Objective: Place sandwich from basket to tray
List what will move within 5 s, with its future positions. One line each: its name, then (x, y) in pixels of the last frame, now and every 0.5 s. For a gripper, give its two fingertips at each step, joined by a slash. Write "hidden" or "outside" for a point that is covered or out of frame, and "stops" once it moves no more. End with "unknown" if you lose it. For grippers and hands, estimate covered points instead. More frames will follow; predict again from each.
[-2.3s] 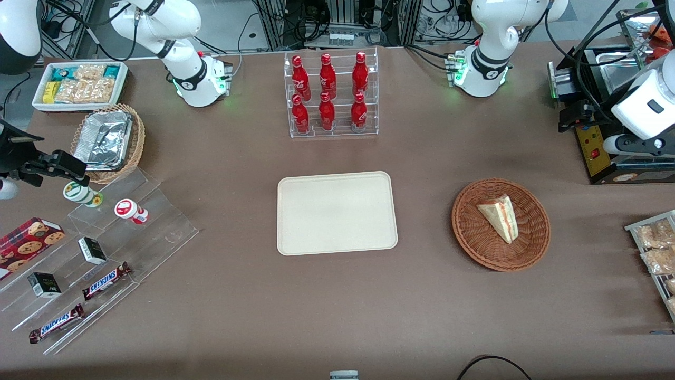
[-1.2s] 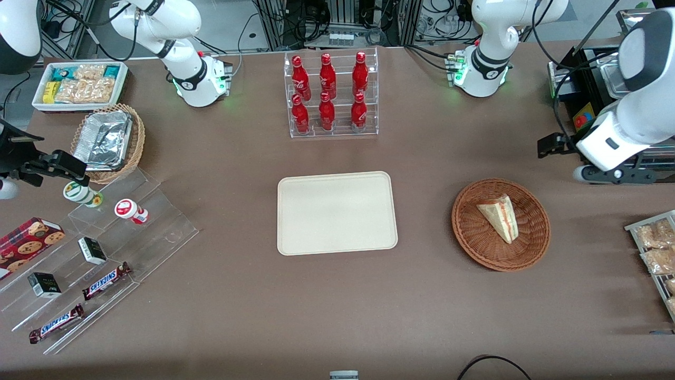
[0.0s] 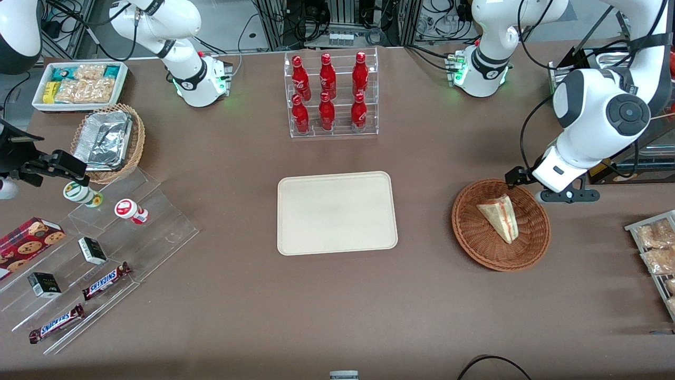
wrapped triangular sandwich: (500, 217) (500, 217) (500, 217) (500, 217) (500, 217) (500, 217) (502, 217) (487, 217) (448, 221) (400, 223) (366, 222)
gripper: (511, 186)/(543, 186) (505, 201)/(534, 191) (499, 206)/(524, 192) (495, 211)/(518, 196) (491, 214)/(514, 199) (490, 213)/(508, 202) (497, 205)/(505, 201) (489, 205)/(493, 203) (451, 203)/(455, 202) (395, 205)/(400, 204) (357, 204)/(362, 203)

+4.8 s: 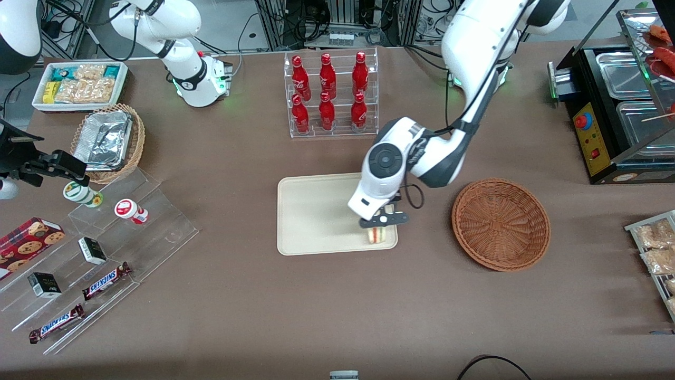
wrapped triangular sandwich: (376, 224) (355, 220) (342, 216) (340, 214) stops
gripper: (372, 207)/(377, 206) (347, 203)/(352, 203) (337, 201)/(342, 201) (337, 199)/(341, 199) (335, 199)/(339, 199) (325, 199)/(346, 196) (320, 196)/(349, 192) (331, 195)/(362, 191) (365, 204)/(398, 197) (419, 201)/(455, 198) (473, 185)/(511, 184)

